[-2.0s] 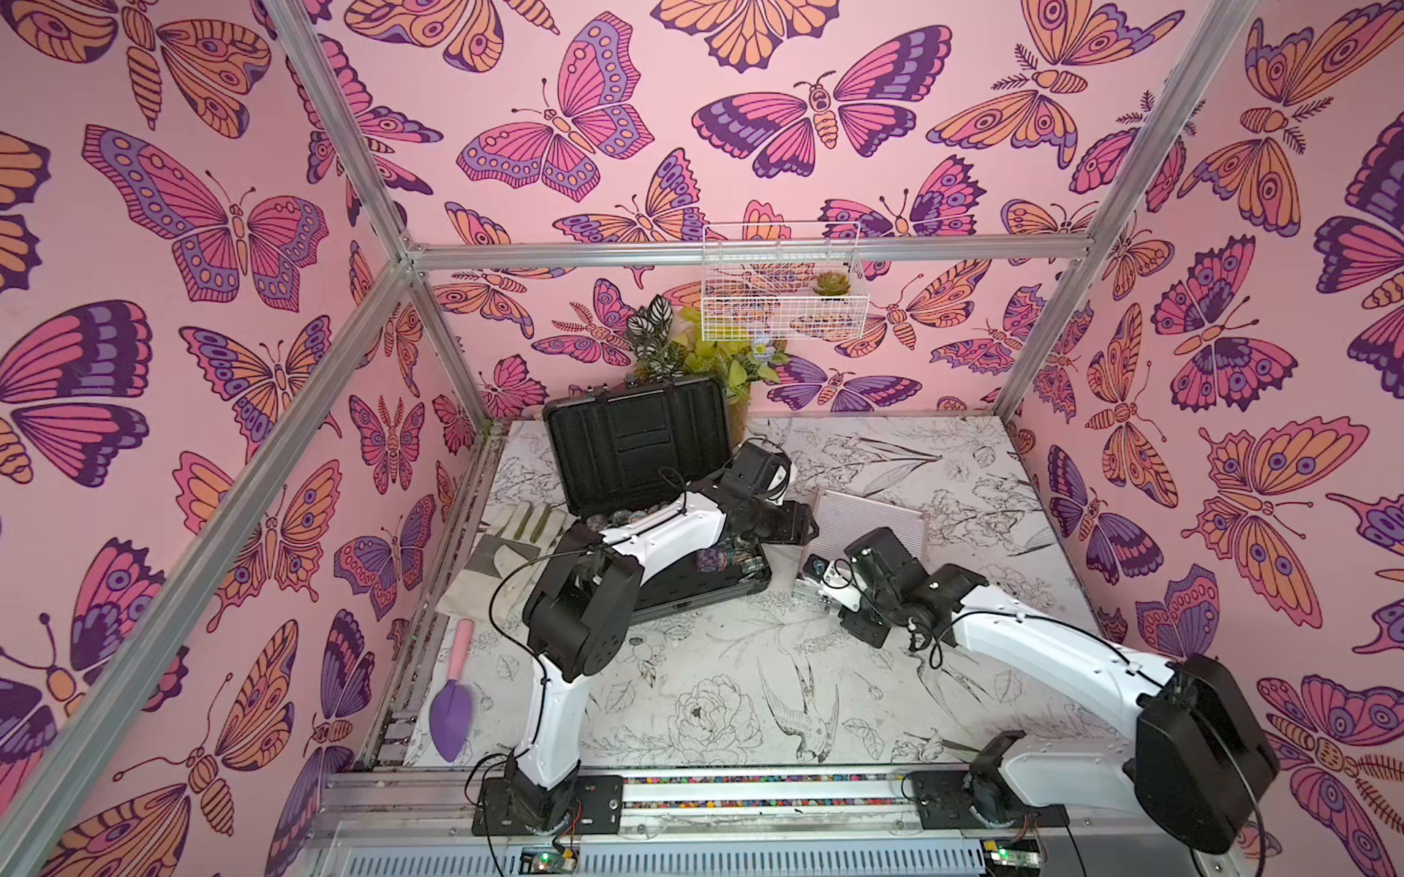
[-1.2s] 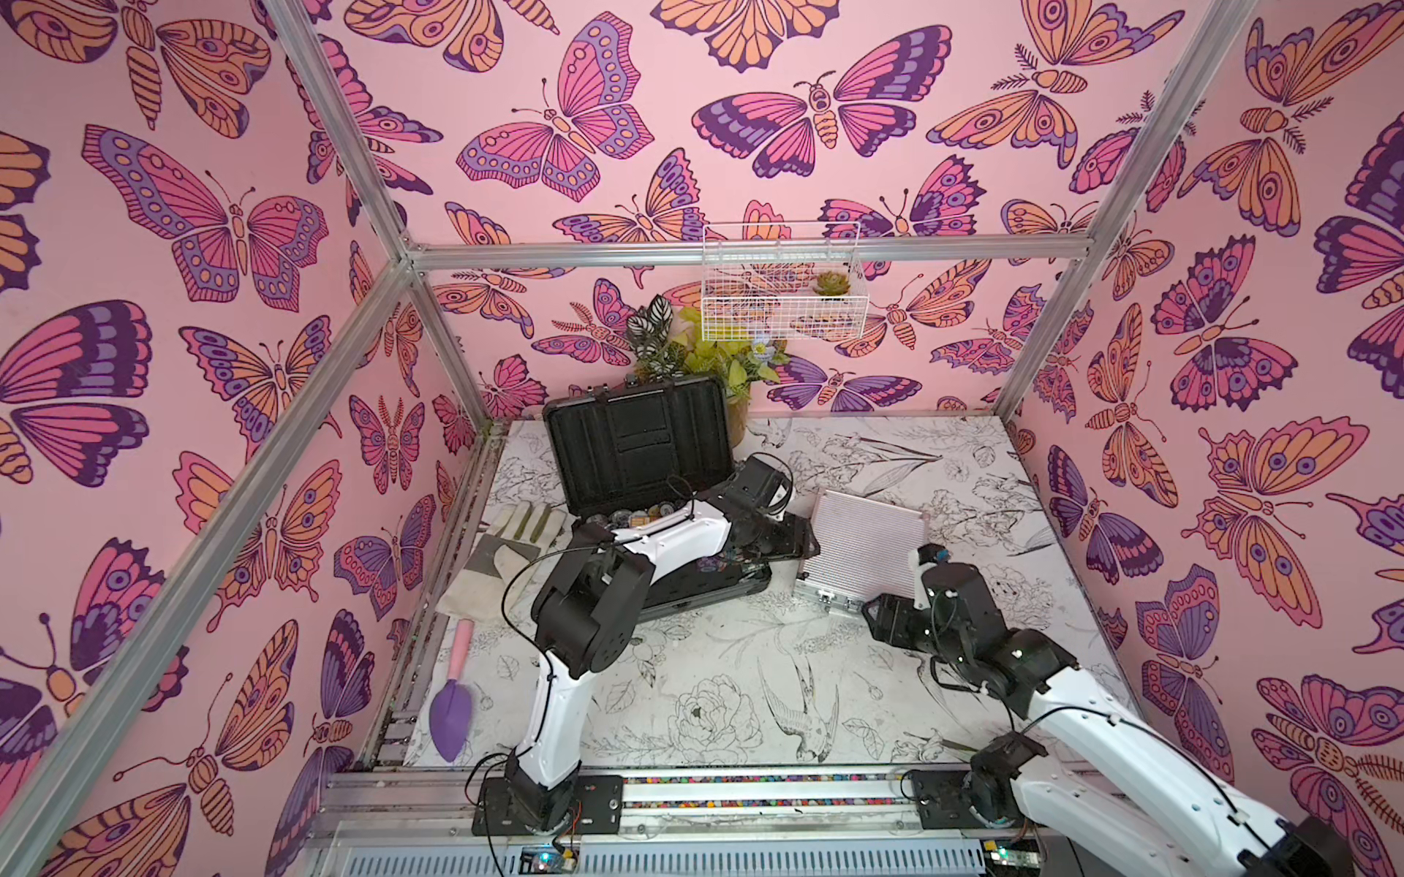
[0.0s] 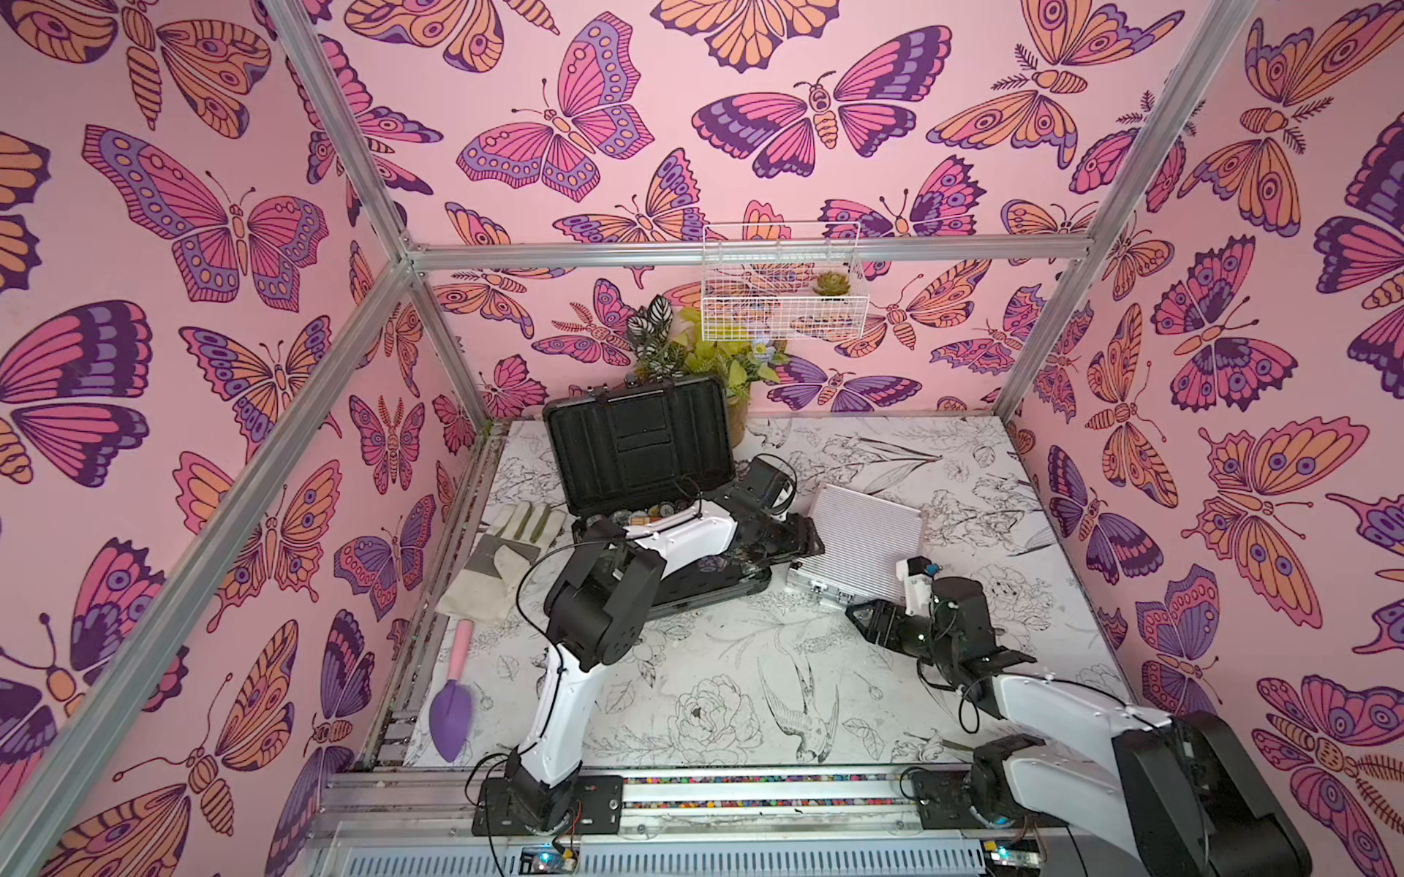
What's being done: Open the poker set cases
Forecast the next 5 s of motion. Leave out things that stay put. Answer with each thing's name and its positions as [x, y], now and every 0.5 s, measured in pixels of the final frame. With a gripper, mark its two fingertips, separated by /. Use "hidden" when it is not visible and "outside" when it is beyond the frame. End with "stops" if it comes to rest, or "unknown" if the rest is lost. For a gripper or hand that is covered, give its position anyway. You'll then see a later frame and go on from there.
robot's left gripper: [797, 559]/[826, 552] [801, 558]/[830, 550] [802, 557]/[831, 549] [808, 560]/[836, 551] [811, 564]/[839, 555] [797, 546]/[830, 548] [826, 571]/[838, 619] [858, 593]/[853, 644] stops
robot's right gripper: [846, 611]/[869, 619] [839, 607]/[867, 615] [844, 614]/[860, 618] [860, 601]/[871, 613] [881, 605]/[884, 611] [887, 609]/[889, 616] [884, 612]/[884, 619] stops

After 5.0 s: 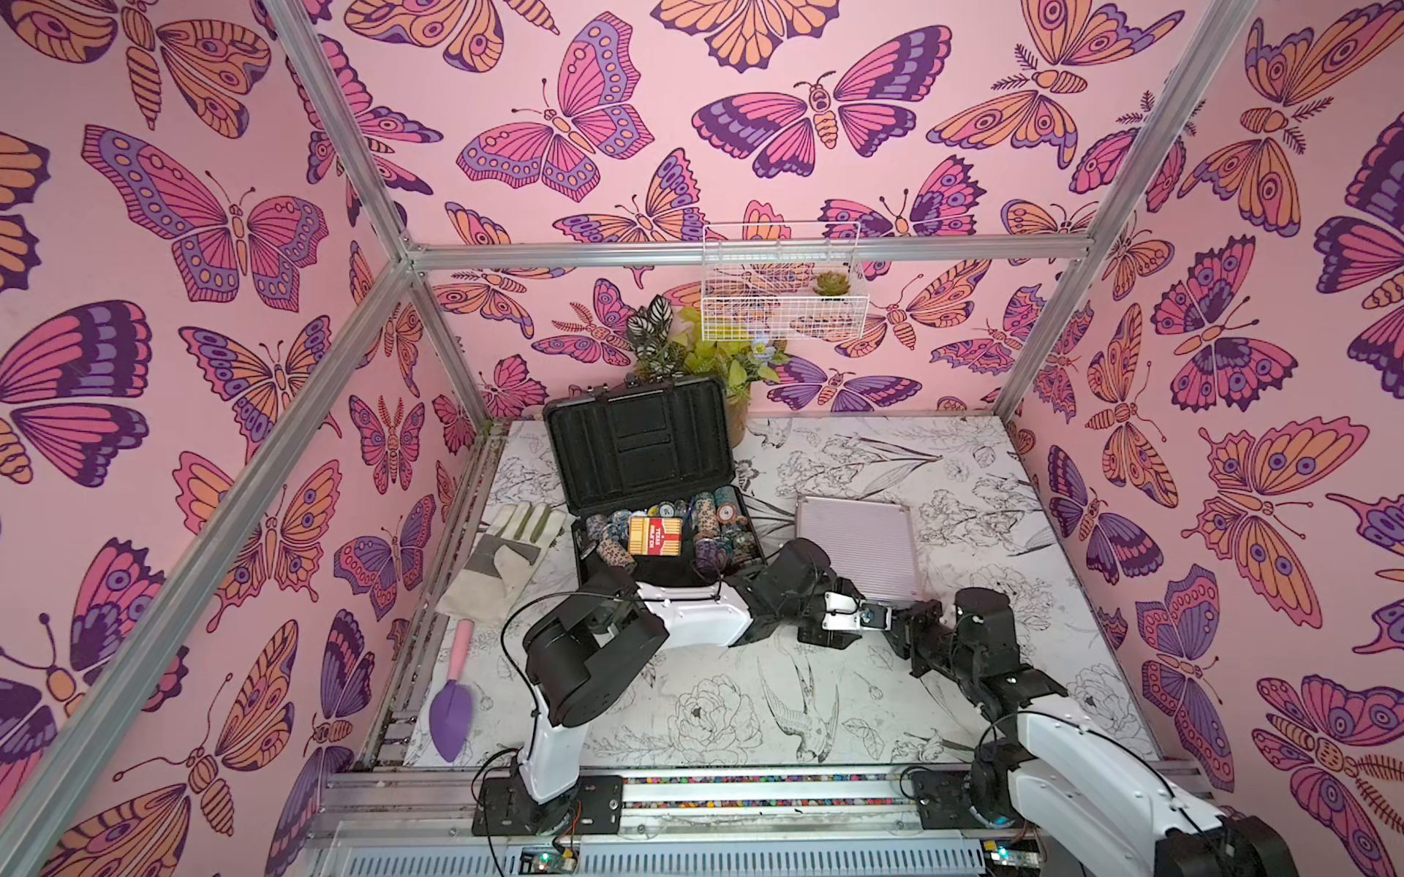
robot's left gripper: [864, 600]/[861, 636] [864, 602]/[861, 637] [863, 609]/[860, 641] [862, 614]/[859, 644] [860, 624]/[855, 652] [863, 612]/[857, 663] [861, 590]/[860, 643] [854, 587]/[854, 639] [848, 584]/[850, 635] [842, 575]/[847, 626] [833, 568]/[844, 617]

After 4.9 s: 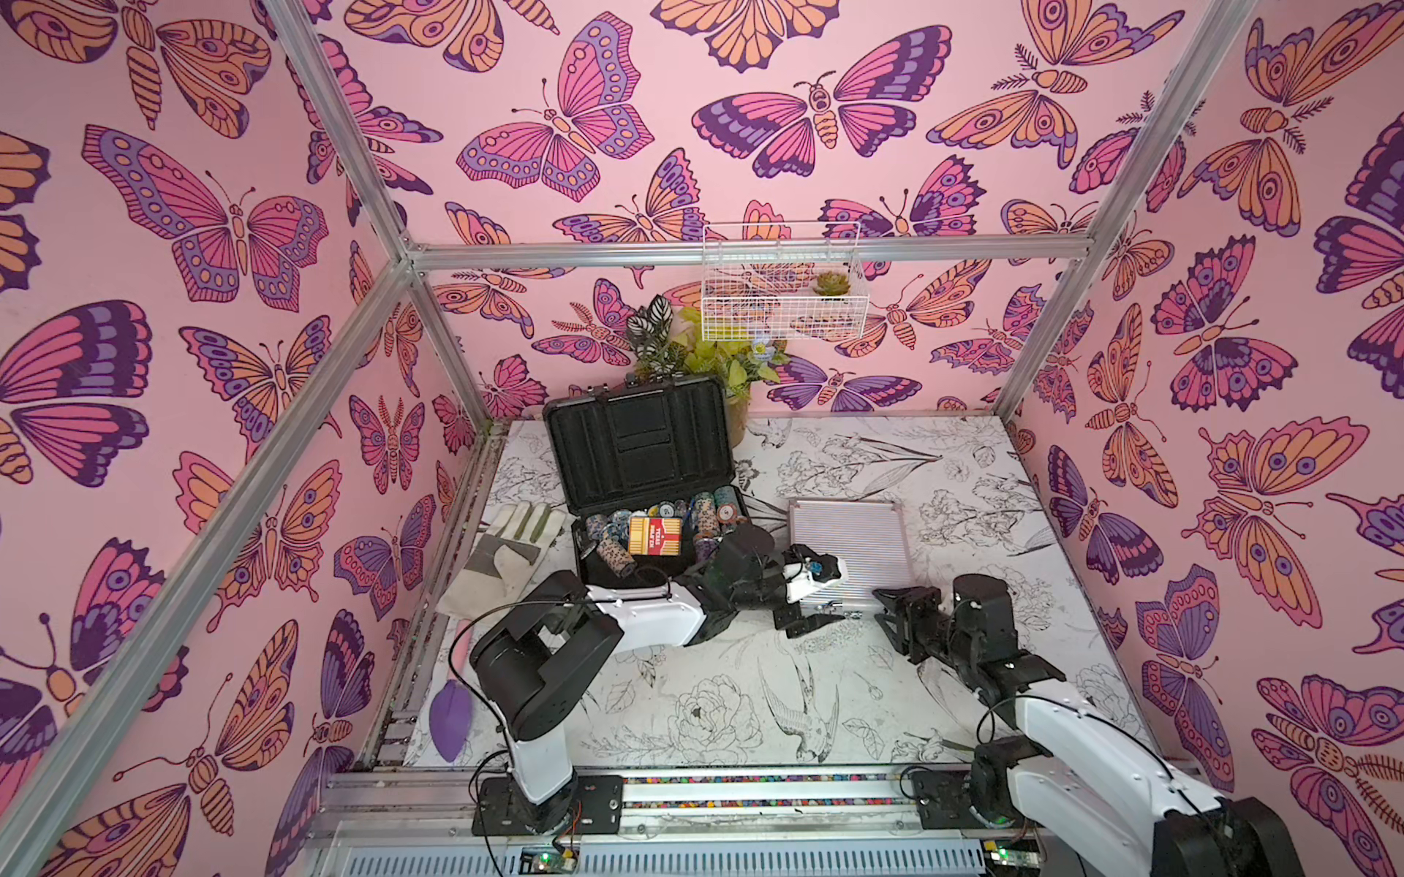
robot's left gripper: [833, 568]/[843, 617] [819, 555]/[841, 595] [797, 547]/[831, 573] [781, 557]/[820, 561] [777, 578]/[814, 573] [784, 576]/[815, 571] [807, 576]/[832, 579] stops
robot's right gripper: [875, 592]/[877, 615] [877, 583]/[880, 605] [886, 582]/[891, 605] [908, 559]/[922, 584] [901, 574]/[916, 595] [885, 600]/[897, 617] [868, 600]/[880, 617] [849, 603]/[864, 615] stops

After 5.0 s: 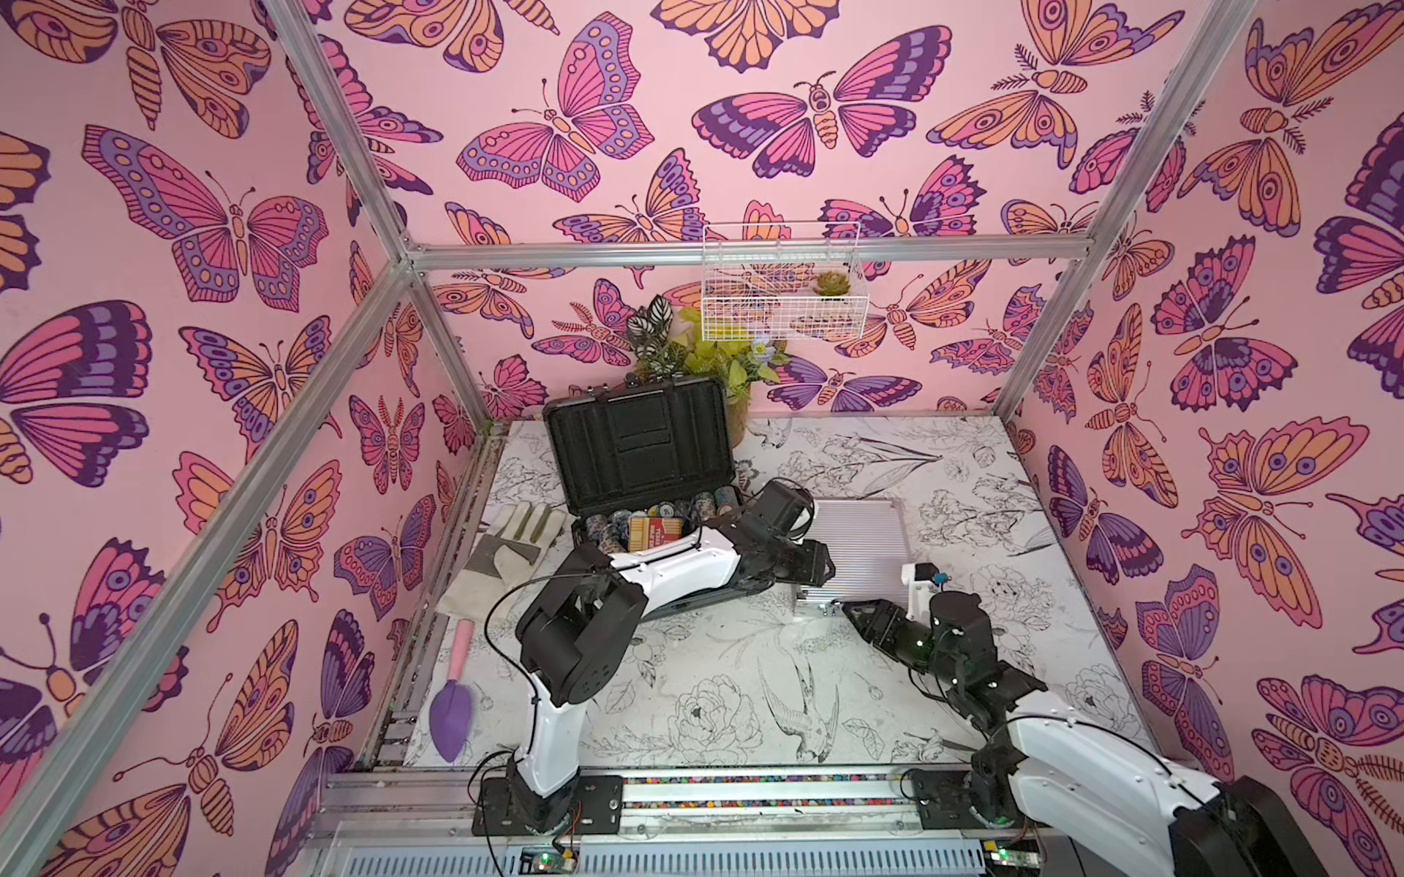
robot's left gripper: [810, 571]/[835, 573] [811, 570]/[836, 572] [811, 570]/[836, 572] [811, 567]/[835, 569] [810, 567]/[838, 568] [774, 567]/[810, 564] [783, 583]/[818, 577] [794, 590]/[824, 581] [796, 589]/[824, 579] [796, 579]/[824, 568] [796, 569]/[824, 557]
robot's right gripper: [844, 606]/[858, 617] [840, 599]/[855, 610] [849, 595]/[862, 611] [844, 600]/[856, 619] [861, 610]/[876, 630] [916, 558]/[936, 578] [905, 574]/[922, 596] [902, 570]/[916, 593] [903, 568]/[914, 592] [909, 556]/[917, 582] [914, 544]/[917, 572]

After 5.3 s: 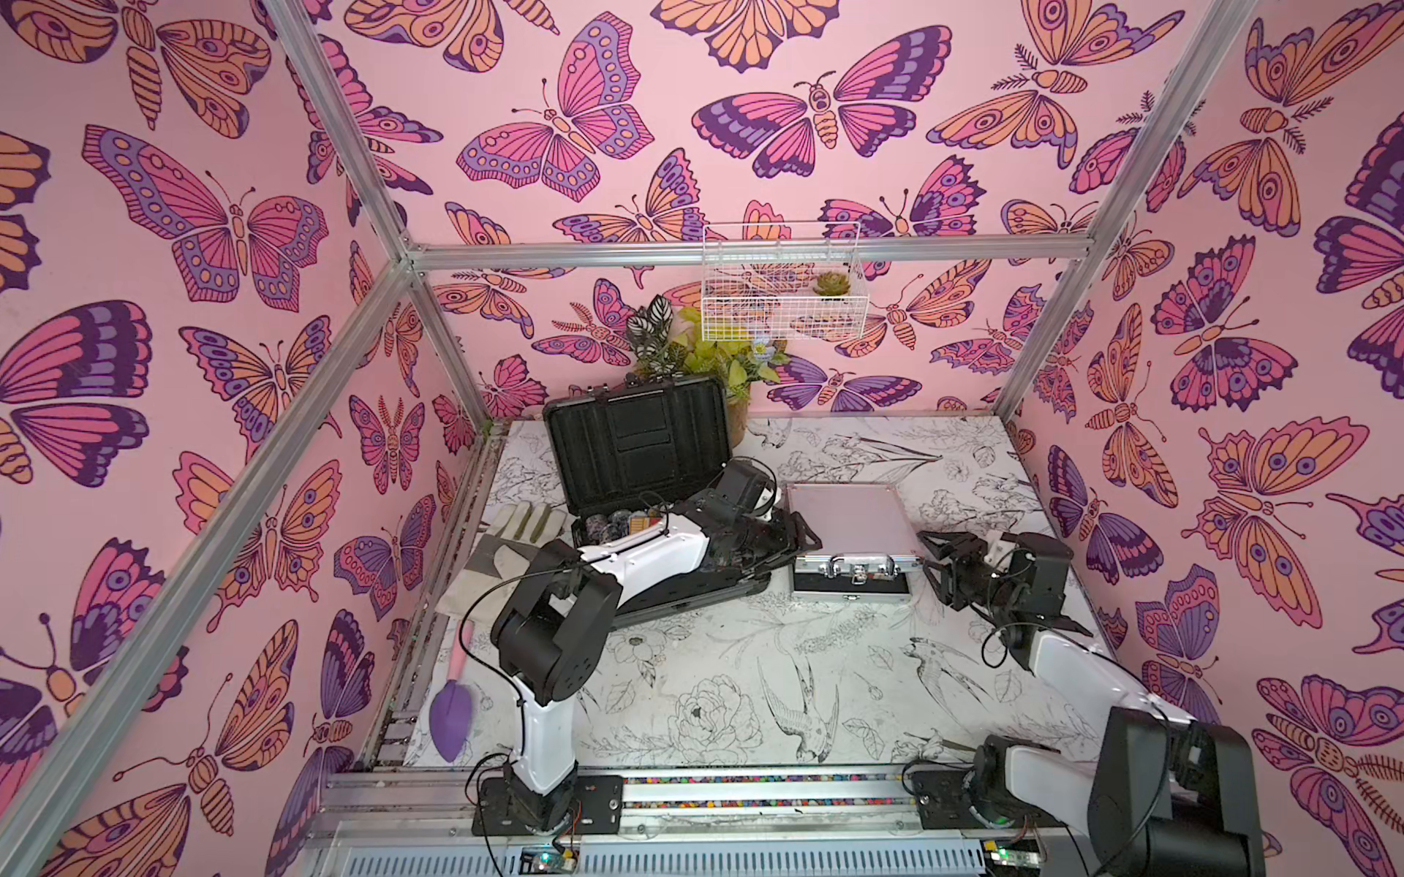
small silver poker case: [853, 546] [857, 540] [860, 532] [862, 524] stops
robot's left gripper: [798, 561]/[825, 546] [803, 521]/[828, 504] [818, 457]/[837, 437] [783, 454]/[802, 433] [771, 458]/[793, 440] [709, 442]/[739, 428] [674, 451]/[708, 440] [659, 480]/[695, 471] [596, 494]/[640, 491] [517, 524]/[562, 515] [528, 529]/[573, 526]
robot's right gripper: [918, 533]/[918, 560] [930, 500]/[927, 527] [928, 445]/[921, 470] [904, 411]/[897, 437] [899, 397]/[890, 431] [907, 405]/[902, 443] [913, 430]/[911, 469] [912, 446]/[917, 484] [959, 472]/[991, 505] [972, 543]/[1019, 562] [926, 546]/[969, 553]

